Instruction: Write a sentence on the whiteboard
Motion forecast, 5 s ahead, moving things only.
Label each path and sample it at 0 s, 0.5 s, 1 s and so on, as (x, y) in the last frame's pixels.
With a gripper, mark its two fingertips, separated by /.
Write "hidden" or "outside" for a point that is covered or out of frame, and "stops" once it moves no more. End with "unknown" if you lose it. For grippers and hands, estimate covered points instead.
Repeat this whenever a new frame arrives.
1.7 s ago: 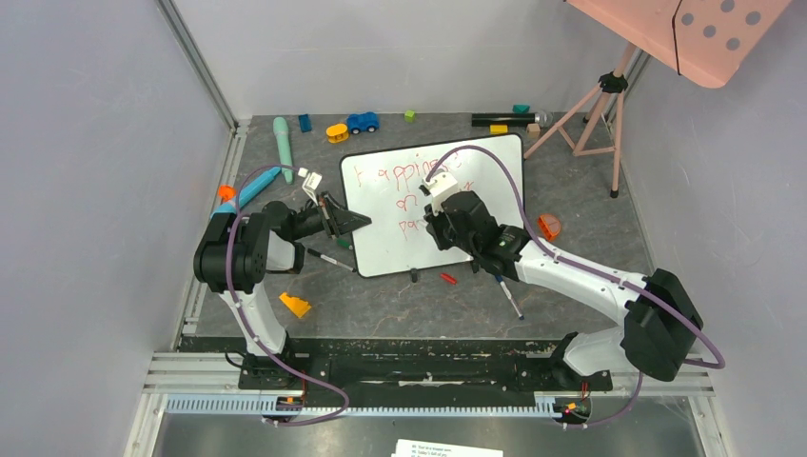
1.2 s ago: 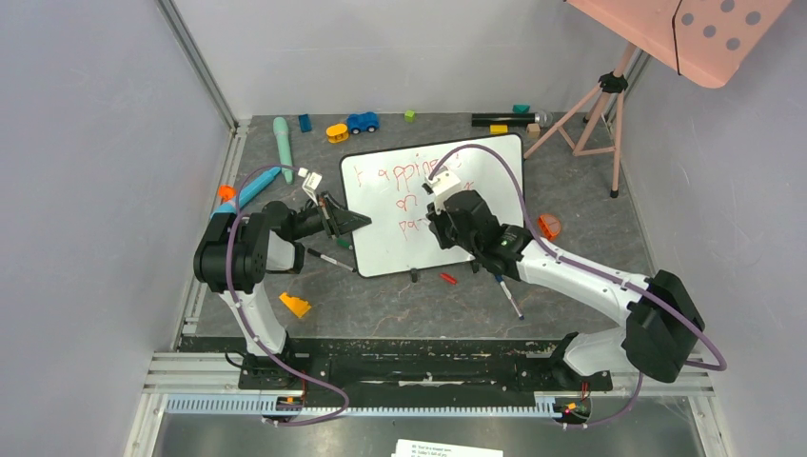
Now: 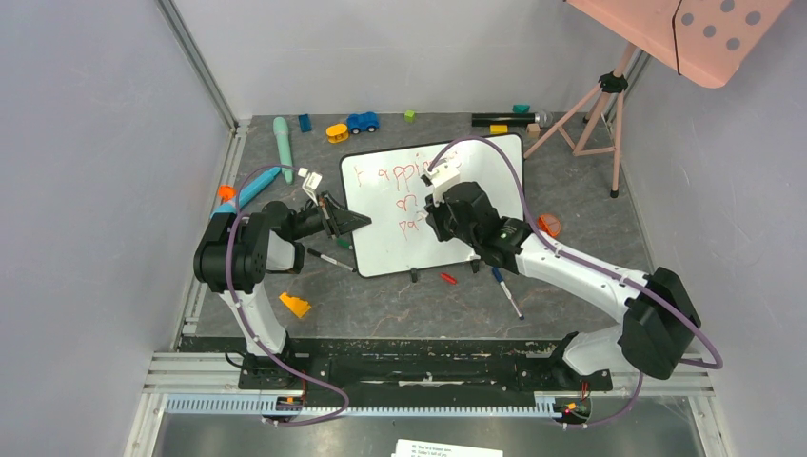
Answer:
white marker with red tip: (439, 221) (441, 224) (444, 228) (446, 230) (446, 225) (448, 221) (451, 230) (452, 232) (451, 228) (452, 225) (457, 230)
robot's right gripper: (431, 216)/(433, 215) (434, 222)/(435, 221) (437, 229)/(439, 228) (440, 226)/(442, 225) (438, 219)/(440, 217) (440, 214)/(442, 213) (442, 223)/(444, 222) (445, 232)/(447, 231) (442, 222)/(444, 221) (444, 221)/(446, 220) (450, 228)/(451, 227)

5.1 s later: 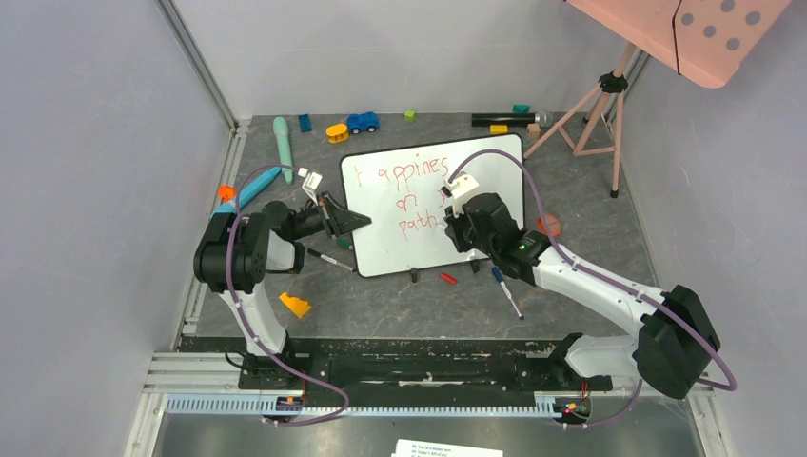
white marker with red tip: (458, 231) (462, 230) (462, 231) (466, 229) (472, 228) (479, 222) (481, 221) (487, 225) (502, 236) (522, 244) (538, 241)
robot's left gripper: (369, 218)/(369, 218) (369, 218)/(369, 218) (369, 218)/(369, 218) (369, 218)/(369, 218) (365, 213)/(370, 224) (341, 205)/(352, 214) (323, 195)/(337, 206) (279, 212)/(294, 200) (303, 239)/(318, 218) (353, 282)/(376, 263) (417, 282)/(439, 269)
robot's right gripper: (450, 228)/(451, 227) (453, 224)/(454, 223) (454, 228)/(456, 227) (461, 219)/(463, 218) (466, 224)/(468, 223) (475, 217)/(477, 216) (479, 217)/(480, 216) (481, 219)/(483, 218) (498, 226)/(500, 225) (515, 240)/(517, 239) (542, 233)/(544, 232)

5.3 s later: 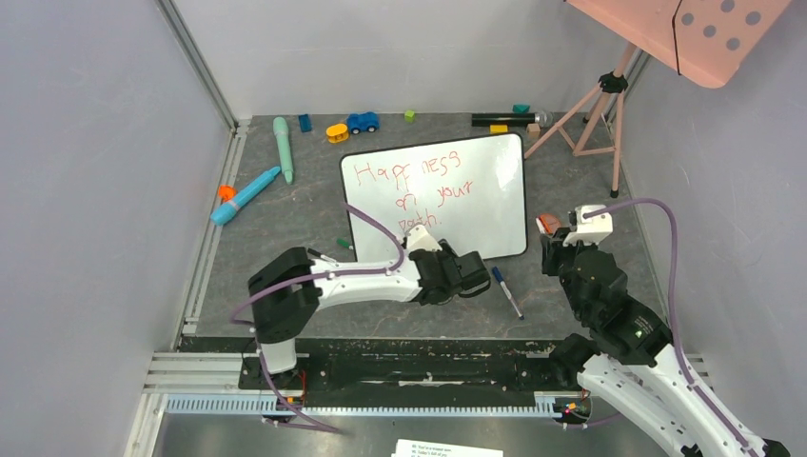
white marker with red tip: (549, 240) (550, 239) (551, 237) (550, 238) (532, 244) (477, 267) (441, 269) (425, 259) (413, 252) (408, 249) (406, 249)
red marker cap: hidden hidden hidden hidden hidden (378, 261) (367, 237) (368, 226) (370, 223) (373, 223) (376, 224)
robot's left gripper: (442, 279)/(458, 268) (437, 280)/(445, 273) (439, 280)/(448, 272) (439, 279)/(439, 279) (427, 271)/(427, 271) (363, 255)/(363, 255) (366, 235)/(366, 235) (358, 218)/(358, 218) (367, 220)/(367, 220) stops
robot's right gripper: (544, 234)/(546, 234) (548, 232)/(551, 232) (549, 232)/(552, 232) (551, 232)/(554, 232) (531, 240)/(533, 240) (474, 265)/(476, 264) (439, 266)/(440, 264) (425, 258)/(426, 256) (410, 248)/(411, 247) stops

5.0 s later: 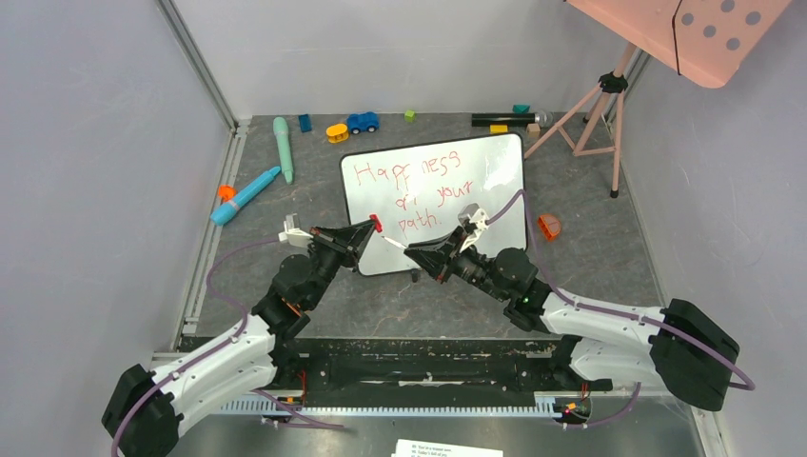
white marker with red tip: (406, 249) (406, 247) (407, 247) (411, 241) (419, 229) (432, 222) (446, 224) (458, 251) (462, 295) (460, 304) (460, 304)
red marker cap: (376, 223) (378, 225) (380, 226) (385, 221) (398, 209) (413, 202) (428, 206) (438, 236) (440, 287) stops
robot's left gripper: (373, 221)/(373, 221) (375, 222)/(375, 222) (376, 223)/(376, 223) (378, 223)/(378, 223) (400, 214)/(400, 214) (414, 203)/(414, 203) (451, 252)/(453, 251) (380, 252)/(397, 246) (341, 250)/(365, 247) (317, 250)/(351, 247) (298, 247)/(335, 243)
robot's right gripper: (406, 248)/(407, 247) (406, 247)/(407, 245) (407, 245)/(408, 244) (408, 244)/(409, 242) (418, 225)/(419, 224) (428, 215)/(430, 213) (443, 215)/(444, 214) (454, 252)/(455, 251) (453, 295)/(455, 294) (452, 290)/(473, 279) (520, 238)/(550, 241)

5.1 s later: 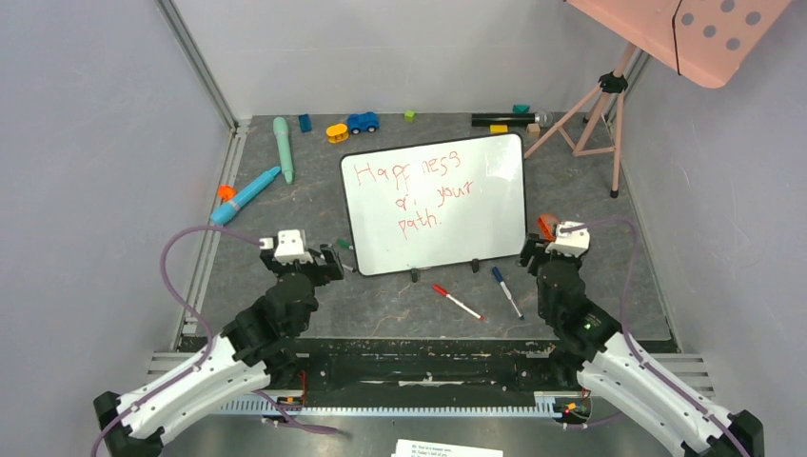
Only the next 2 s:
robot's left gripper: (297, 248)/(334, 244) (265, 238)/(300, 227) (279, 227)/(312, 222) (281, 217)/(314, 214) (285, 216)/(318, 215)
robot's right gripper: (528, 237)/(559, 241) (575, 247)/(611, 262) (555, 214)/(594, 221) (542, 218)/(580, 221) (542, 218)/(580, 221)

